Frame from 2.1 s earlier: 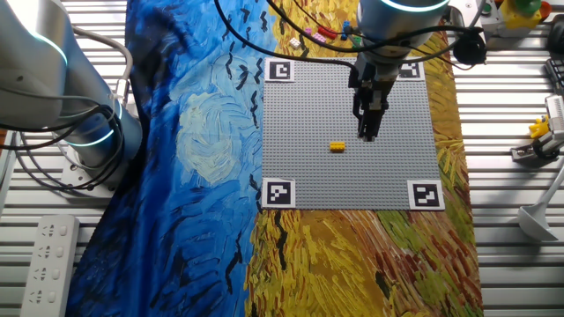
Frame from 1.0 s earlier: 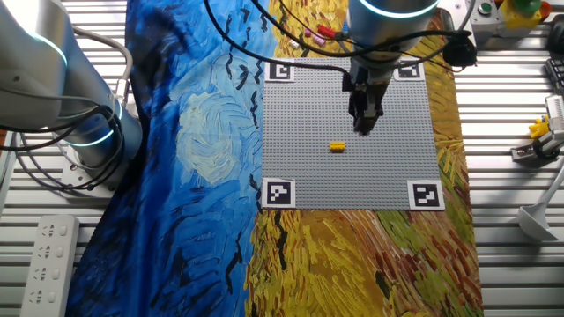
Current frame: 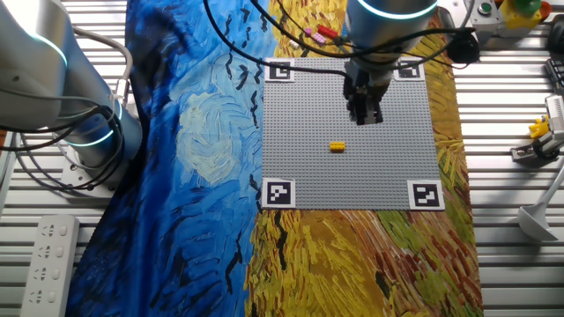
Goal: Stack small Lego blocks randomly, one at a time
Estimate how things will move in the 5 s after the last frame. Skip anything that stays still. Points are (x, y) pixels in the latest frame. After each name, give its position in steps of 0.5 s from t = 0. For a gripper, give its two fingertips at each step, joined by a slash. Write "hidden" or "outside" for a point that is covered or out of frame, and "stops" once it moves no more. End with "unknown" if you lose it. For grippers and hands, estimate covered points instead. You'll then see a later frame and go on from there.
gripper: (356, 117)/(356, 117) (355, 118)/(355, 118) (353, 100)/(353, 100) (354, 86)/(354, 86) (351, 84)/(351, 84) (340, 56)/(340, 56) (336, 48)/(336, 48) (325, 41)/(330, 47) (305, 31)/(314, 43) (306, 34)/(311, 40) (299, 31)/(309, 42)

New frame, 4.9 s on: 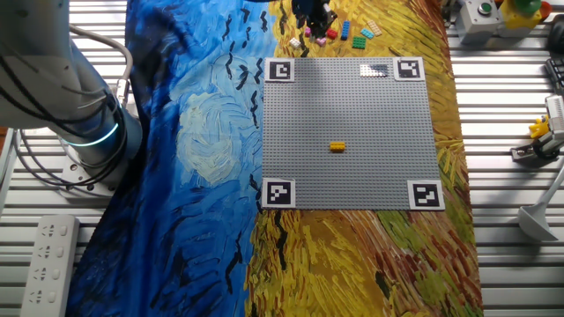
small white Lego brick: (294, 42) (294, 42) (294, 42) (294, 42) (294, 42) (294, 42) (294, 42) (294, 42) (295, 40) (303, 42) (306, 45)
gripper: (302, 32)/(310, 40) (290, 33)/(300, 44) (290, 33)/(300, 44) (291, 33)/(300, 44) (290, 34)/(300, 45) (290, 37)/(300, 48) (290, 40)/(300, 50) (290, 41)/(300, 51) (293, 43)/(298, 48) (300, 41)/(306, 47) (305, 46)/(311, 52)

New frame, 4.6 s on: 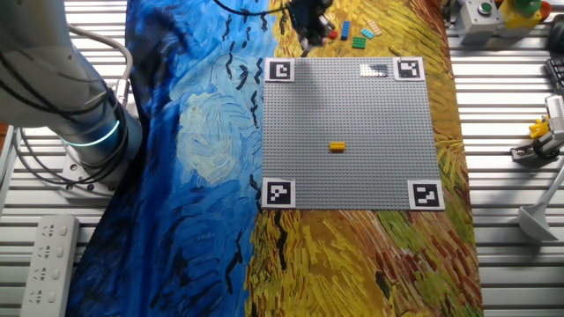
small white Lego brick: (305, 43) (306, 45) (306, 51) (300, 73) (300, 89) (309, 109) (311, 117) (311, 118) (314, 125) (317, 133) (317, 133)
gripper: (303, 44)/(309, 49) (306, 46)/(311, 52) (306, 49)/(311, 54) (297, 79)/(304, 84) (296, 85)/(303, 90) (304, 103)/(311, 109) (310, 119)/(317, 125) (309, 119)/(317, 124) (311, 126)/(318, 132) (316, 134)/(323, 139) (315, 133)/(322, 138)

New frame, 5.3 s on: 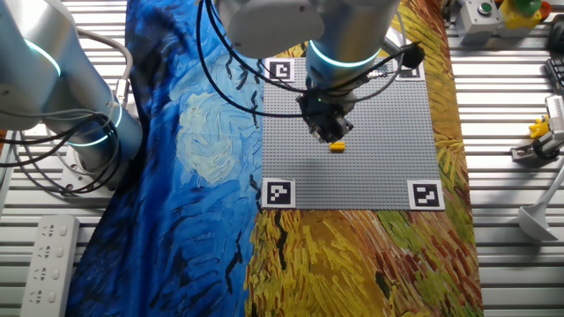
small white Lego brick: (317, 134) (326, 144) (335, 153) (344, 156) (344, 154) (344, 154) (342, 155) stops
gripper: (316, 133)/(322, 139) (314, 137)/(320, 144) (330, 151)/(336, 158) (341, 155)/(349, 161) (343, 154)/(351, 159) (343, 154)/(350, 160) (343, 154)/(350, 160) (339, 157)/(348, 161) stops

